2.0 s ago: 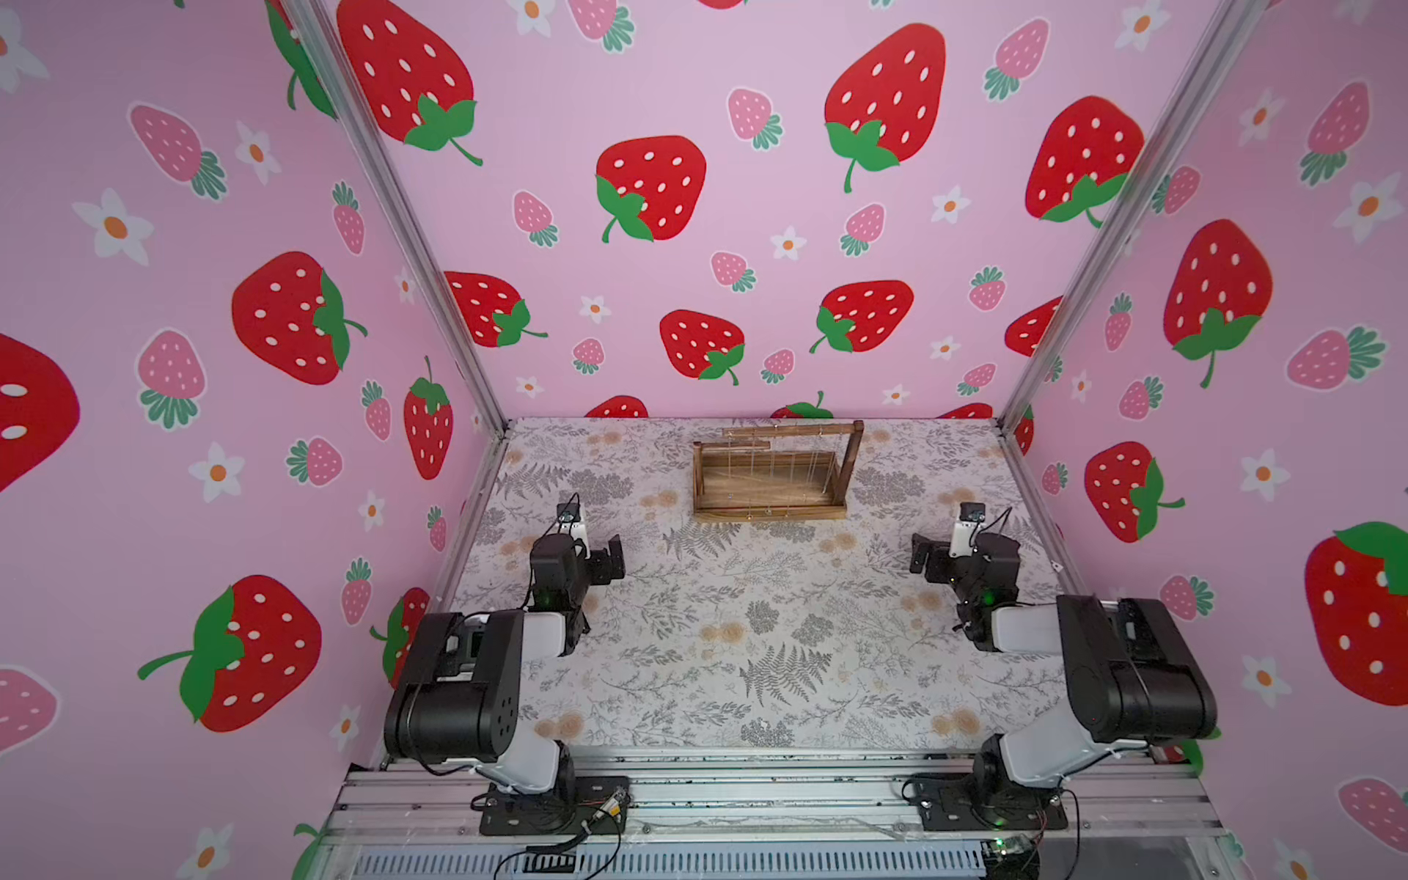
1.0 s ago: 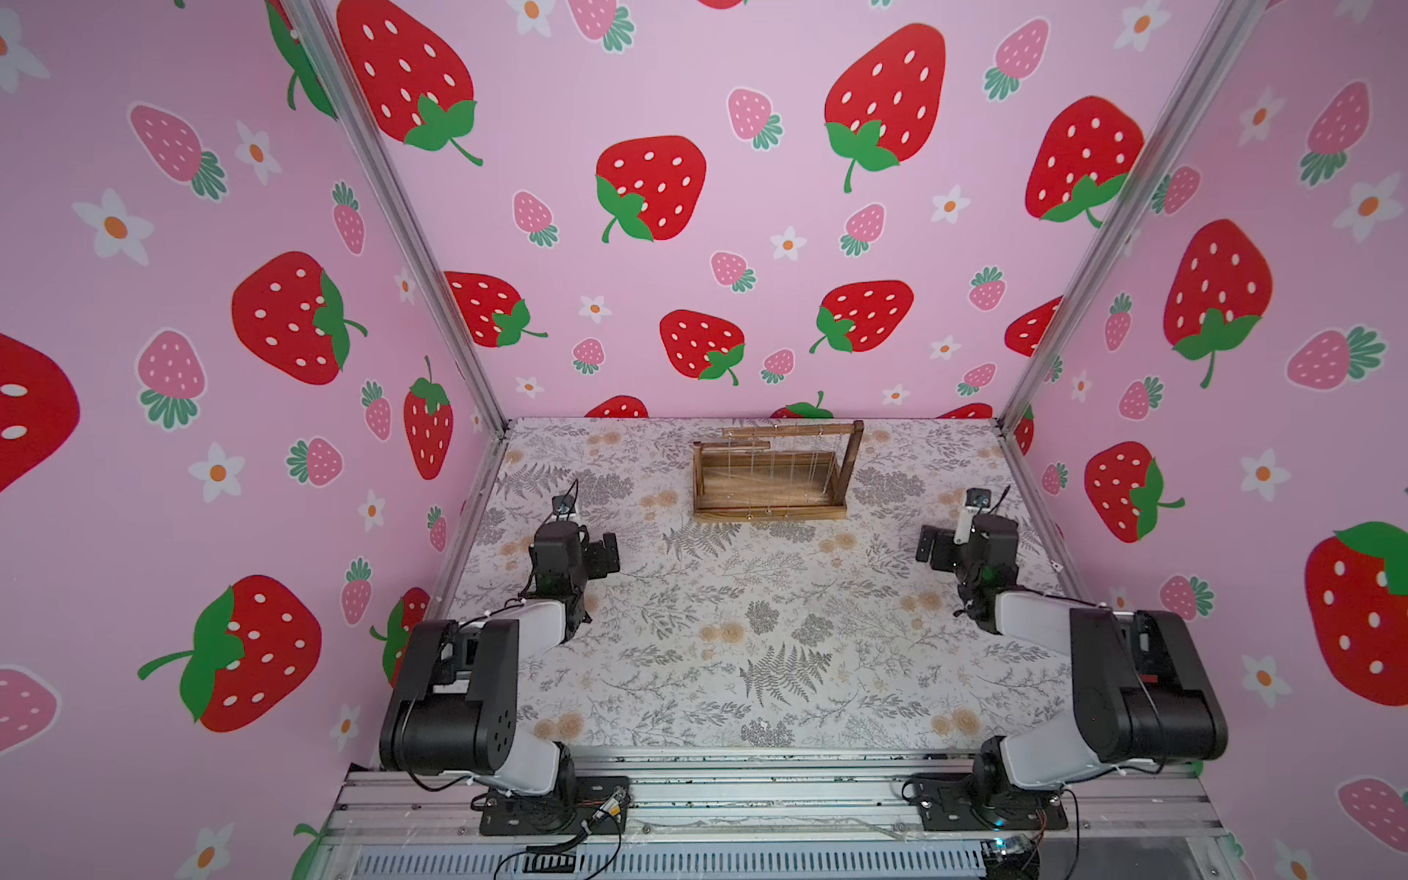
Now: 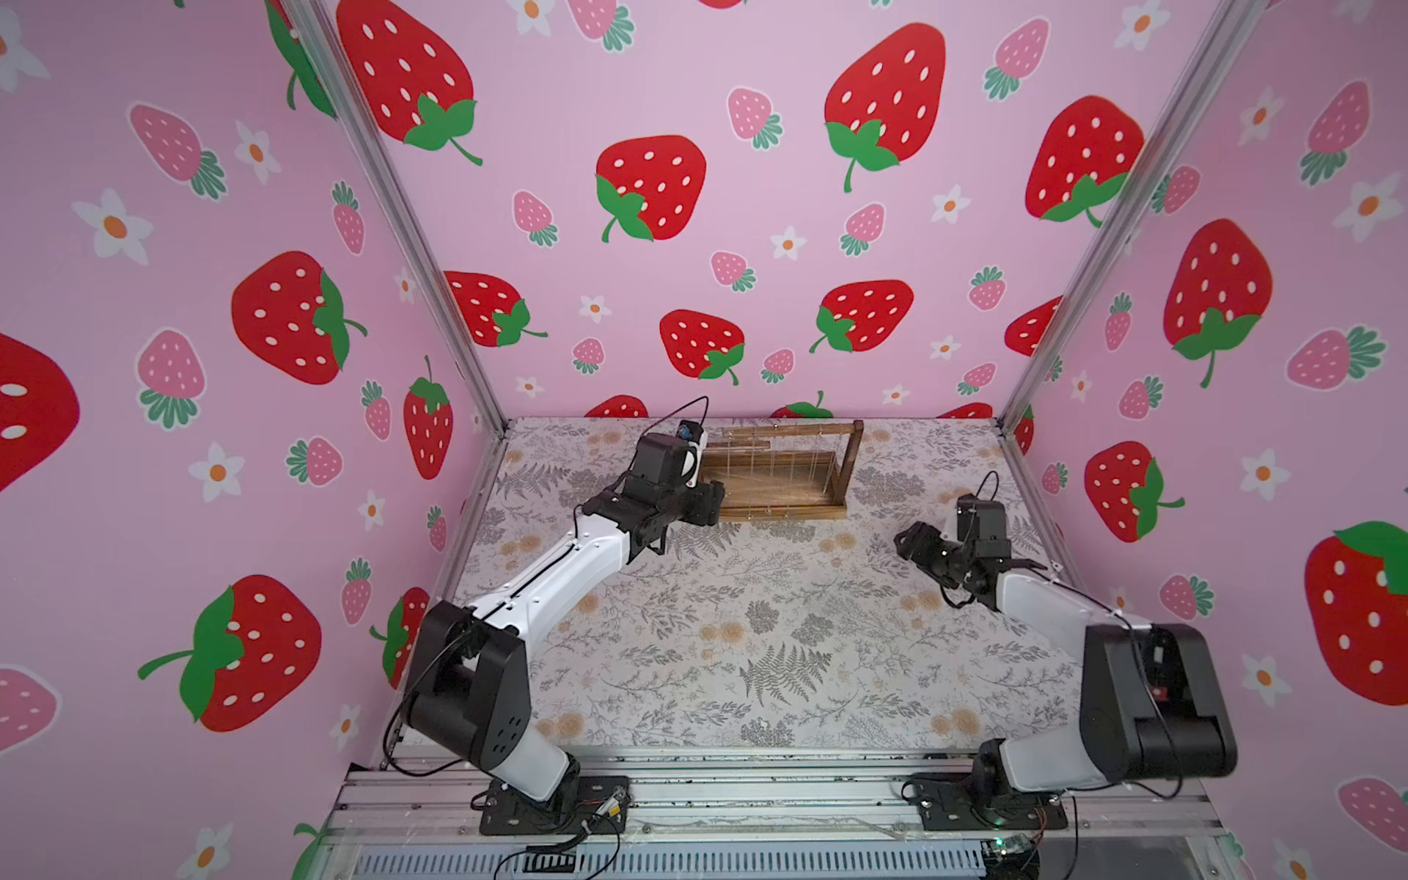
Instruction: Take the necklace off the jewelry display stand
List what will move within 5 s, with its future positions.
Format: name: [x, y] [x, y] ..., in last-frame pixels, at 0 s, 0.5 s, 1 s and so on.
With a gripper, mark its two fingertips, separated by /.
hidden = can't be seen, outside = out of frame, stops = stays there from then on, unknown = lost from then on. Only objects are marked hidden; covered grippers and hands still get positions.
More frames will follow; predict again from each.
thin gold pendant necklace: [728, 464] [728, 464] [728, 464] [725, 466] [718, 469] [716, 471] [713, 473] [713, 473] [713, 473] [711, 475] [705, 486]
robot's left gripper: [686, 484]/[722, 493] [696, 553]/[697, 553] [698, 541]/[699, 541] [695, 534]/[696, 534] [694, 526]/[695, 526] [690, 499]/[691, 499] [687, 480]/[712, 481] [699, 465]/[718, 468] [709, 445]/[715, 446] [708, 453]/[709, 453] [706, 460]/[707, 460]
robot's right gripper: [899, 537]/[924, 555] [888, 462]/[888, 462] [839, 435]/[839, 436] [837, 445]/[837, 446] [835, 464]/[835, 464] [862, 482]/[862, 482] [878, 559]/[890, 562] [877, 597]/[893, 597] stops

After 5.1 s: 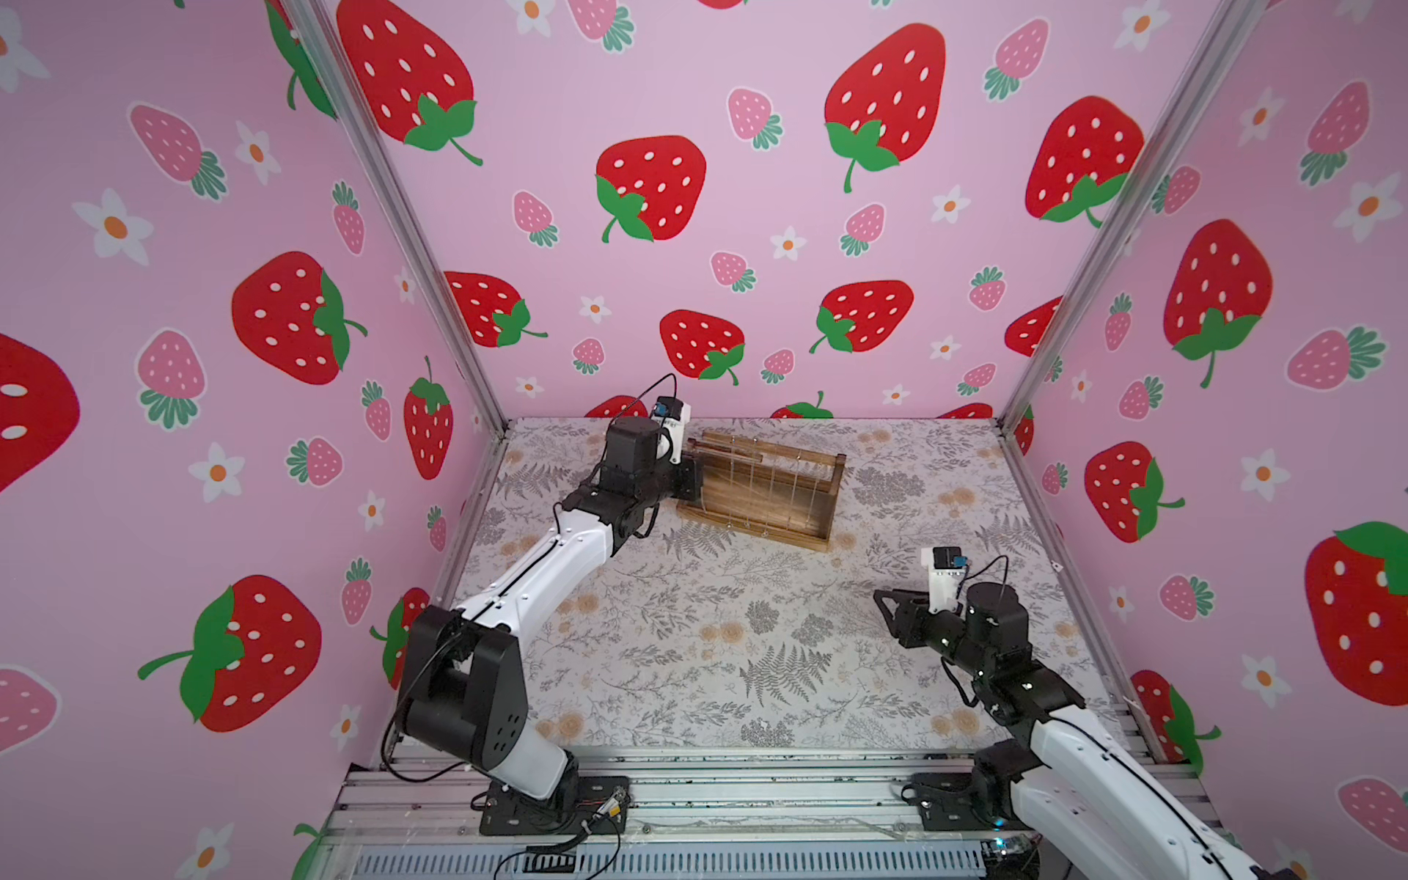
thin gold pendant necklace: [704, 488] [722, 543] [741, 609] [743, 624] [741, 632] [738, 637] [737, 638] [733, 645] [725, 651] [715, 657] [707, 664]
robot's left gripper: [704, 460]/[705, 460] [724, 514]/[725, 514] [744, 597]/[744, 597] [747, 610]/[747, 610] [749, 622]/[749, 623] [747, 626]/[747, 627] [746, 626]/[746, 627] [738, 624]/[742, 639] [697, 613]/[714, 624] [647, 625]/[669, 634] [640, 632]/[662, 641]
robot's right gripper: [874, 594]/[889, 593] [810, 613]/[831, 586] [767, 608]/[779, 600] [745, 633]/[745, 613] [739, 638]/[732, 611] [728, 652]/[722, 634] [727, 646]/[725, 639] [726, 639]/[726, 638] [724, 639]/[724, 638] [716, 648]/[716, 648] [708, 657]/[708, 656]

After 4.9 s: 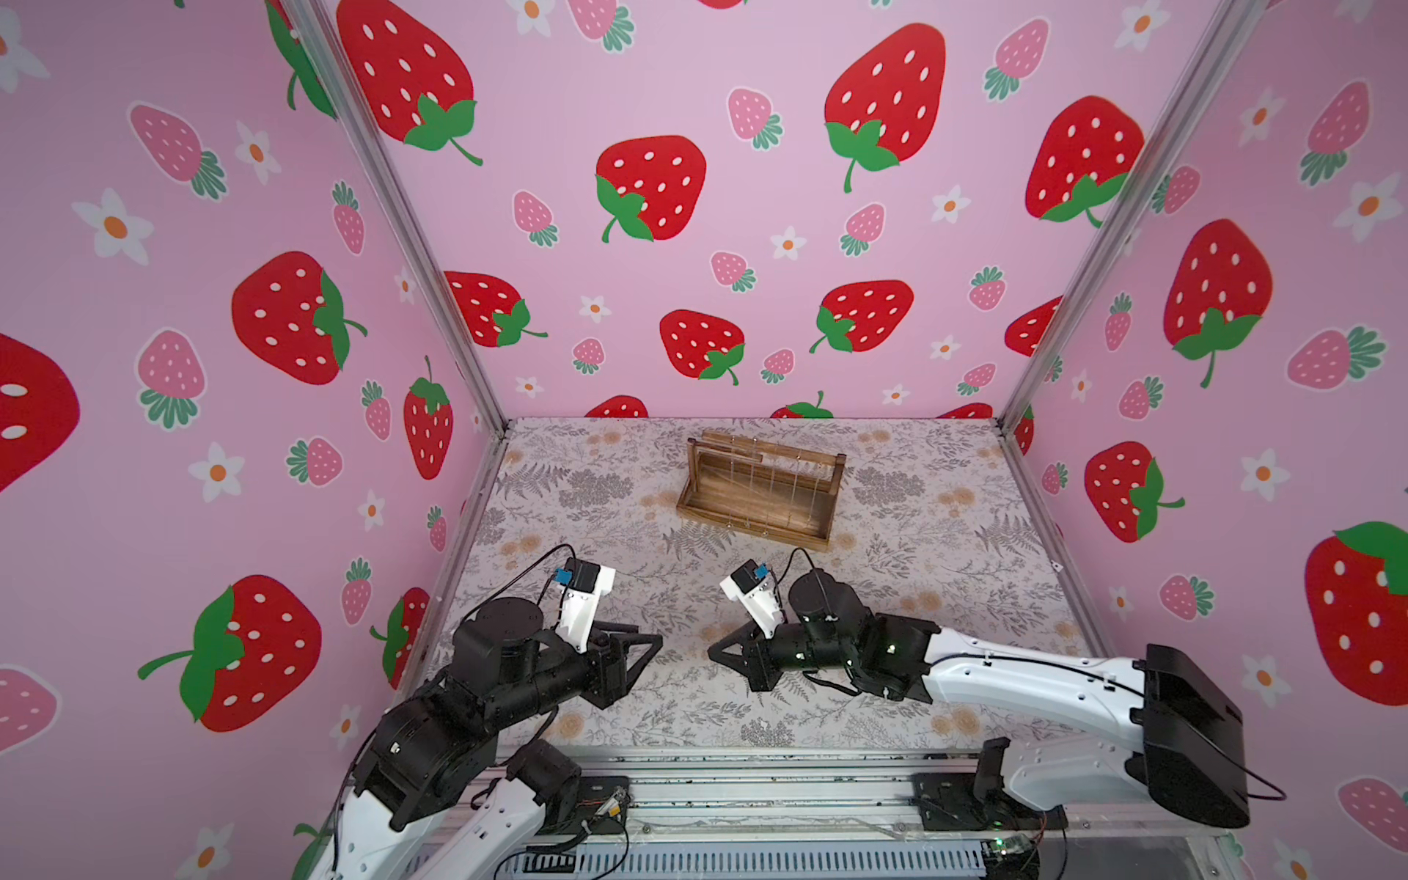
robot's left gripper: [639, 631]/[661, 640] [642, 635]/[664, 645] [645, 637]/[666, 647] [650, 638]/[672, 647] [650, 637]/[673, 648] [649, 637]/[674, 649] [649, 638]/[675, 651] [701, 590]/[724, 592] [717, 481]/[734, 482] [729, 453]/[742, 454] [736, 448]/[739, 448]
robot's right gripper: [709, 656]/[709, 656] [702, 661]/[702, 660] [697, 636]/[697, 636] [703, 606]/[704, 606] [701, 603]/[702, 603] [699, 602]/[704, 601] [701, 600]/[711, 598] [810, 561]/[821, 560] [838, 603]/[851, 601] stops

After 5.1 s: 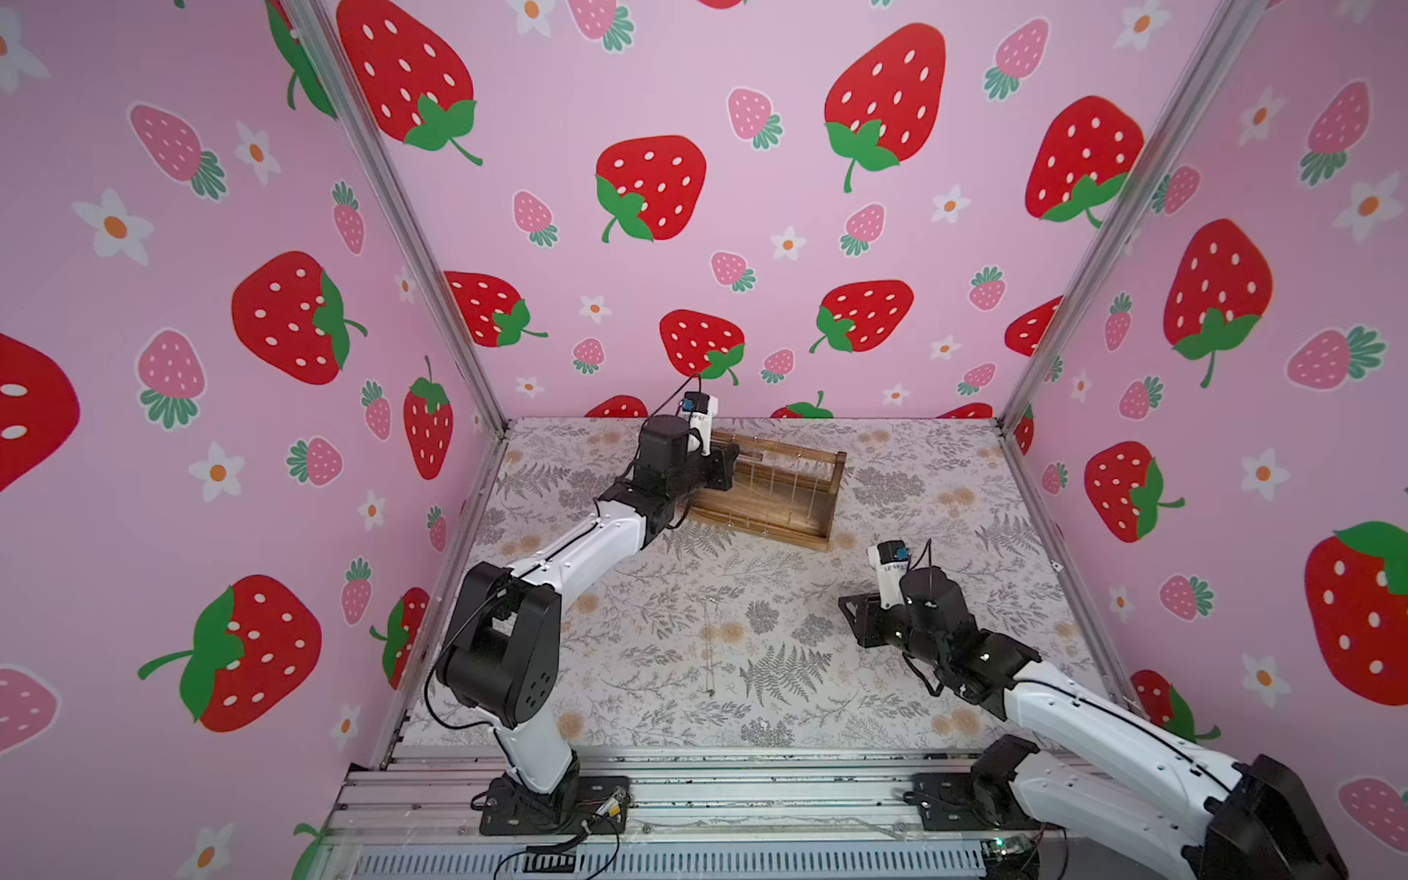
thin dark chain necklace: [733, 477] [722, 477] [706, 477] [710, 508] [754, 603] [792, 638] [794, 640] [794, 640] [791, 643] [784, 646] [758, 655]
robot's left gripper: [737, 448]/[738, 448] [719, 438]/[719, 438] [688, 434]/[689, 435] [705, 473]/[706, 473] [758, 591]/[759, 591] [798, 636]/[799, 636] [802, 632]/[803, 633] [803, 628]/[803, 628] [801, 627]/[804, 631] [761, 610]/[776, 626] [673, 617]/[695, 633]
robot's right gripper: [839, 601]/[851, 599] [838, 602]/[850, 601] [835, 601]/[847, 599] [789, 622]/[802, 608] [793, 661]/[799, 633] [791, 657]/[797, 628] [791, 646]/[794, 625] [788, 643]/[789, 637] [791, 637]/[791, 636] [788, 635]/[788, 634] [756, 649]/[757, 649]

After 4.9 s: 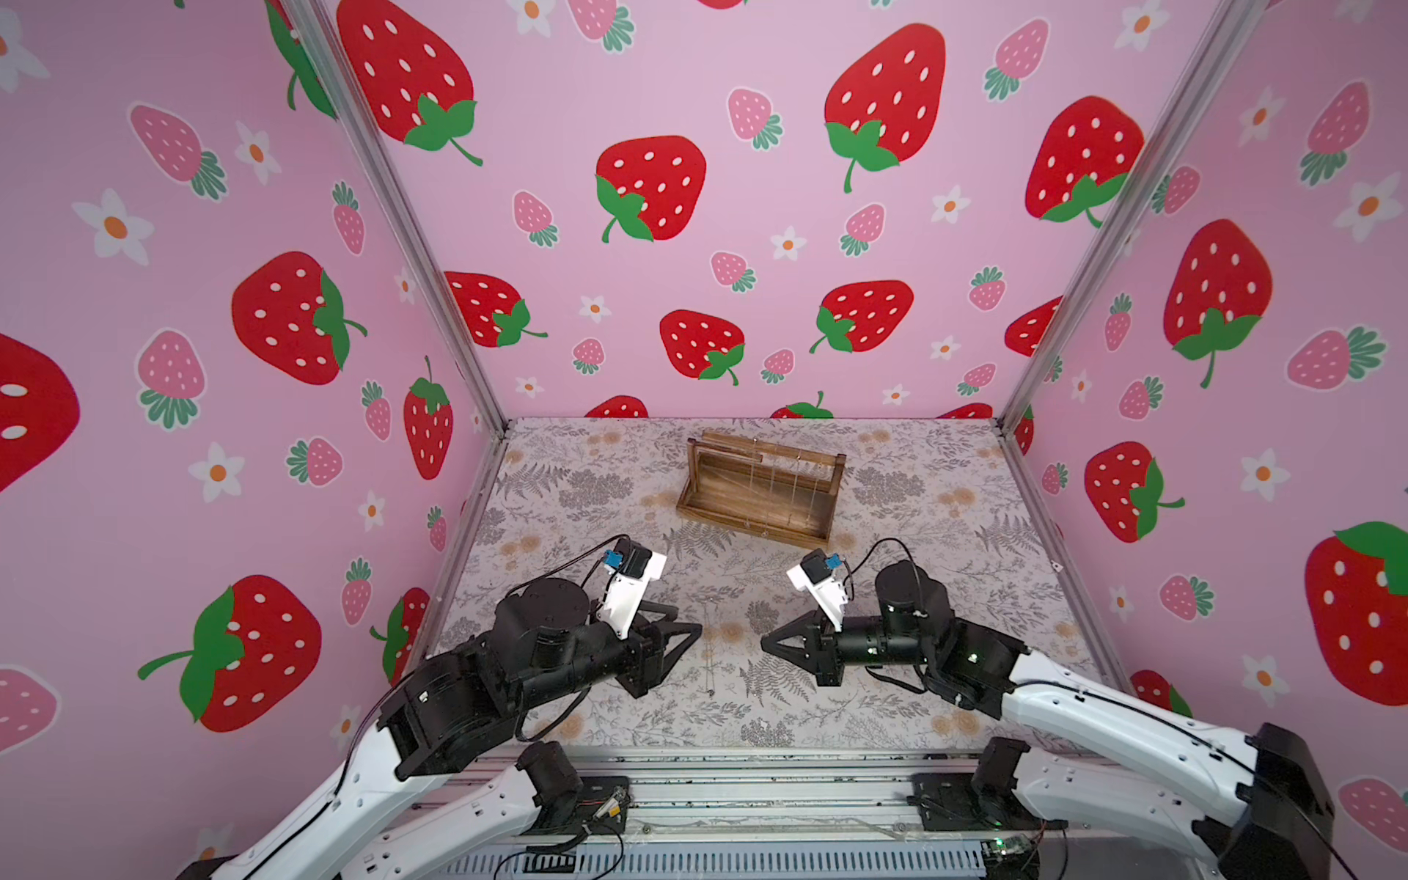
thin dark chain necklace: [761, 653] [739, 669] [735, 675] [731, 681] [730, 673] [727, 666] [727, 661] stops
robot's left gripper: [680, 614]/[701, 630] [653, 627]/[677, 643] [652, 628]/[676, 644] [651, 627]/[675, 642] [648, 631]/[673, 647] [649, 632]/[673, 647] [650, 634]/[674, 649] stops
robot's right gripper: [762, 646]/[762, 646] [738, 664]/[738, 664] [732, 668]/[732, 667] [727, 672]/[727, 671] [725, 652]/[725, 652] [718, 628]/[719, 627] [727, 608]/[728, 608] [729, 598]/[730, 598] [723, 593]/[724, 593] stops

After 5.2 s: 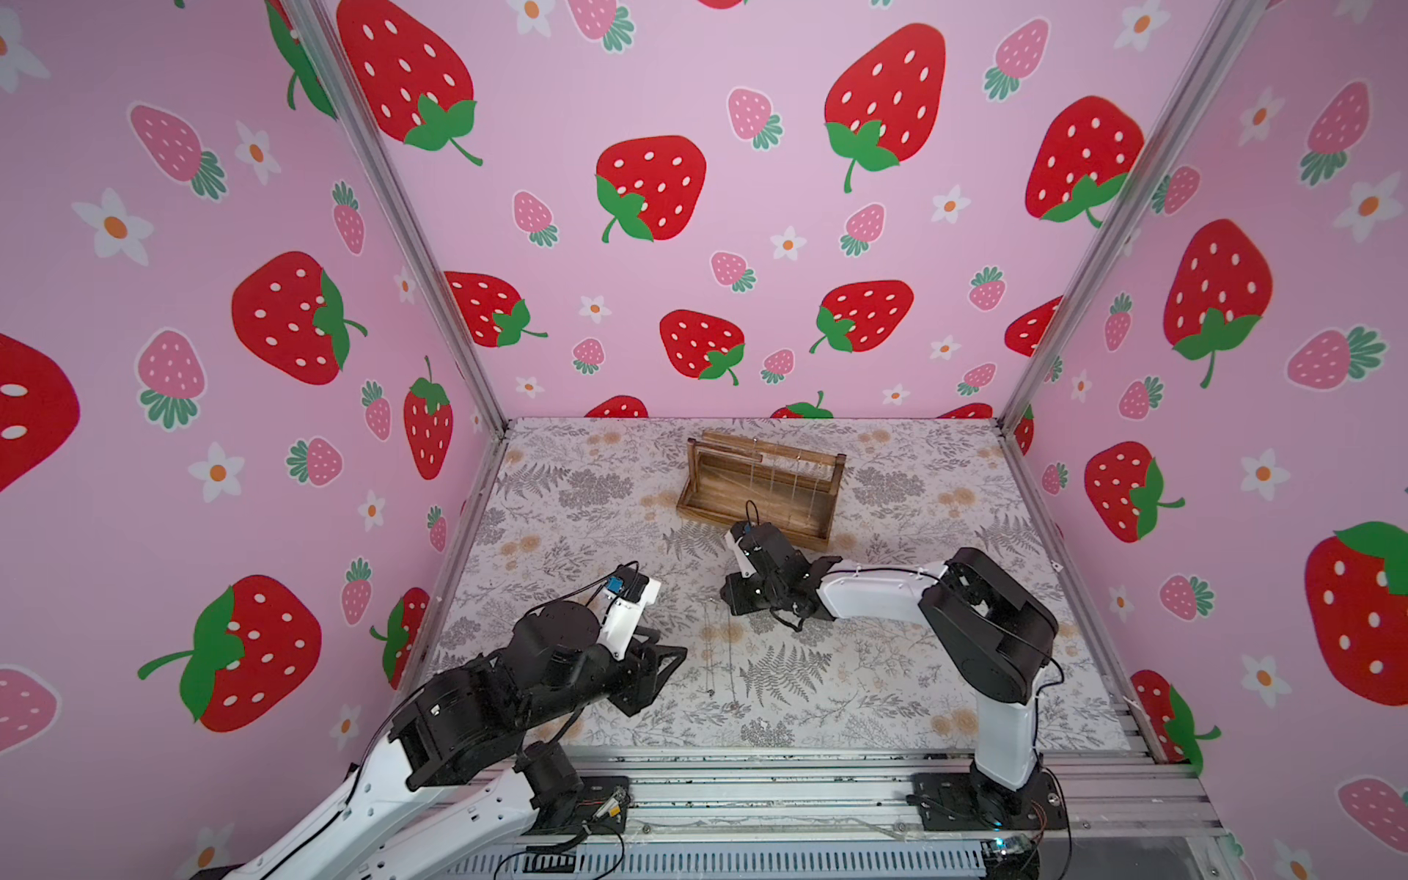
robot's left gripper: [661, 637]/[686, 653] [711, 610]/[737, 625] [730, 534]/[751, 540] [740, 475]/[756, 480] [744, 466]/[756, 469] [750, 457]/[751, 458] [741, 489]/[741, 489] [735, 491]/[747, 494] [742, 454]/[755, 457] stops
robot's right gripper: [719, 593]/[726, 592] [771, 588]/[780, 584] [830, 593]/[842, 589] [843, 585]/[855, 582] [842, 588]/[855, 585] stops

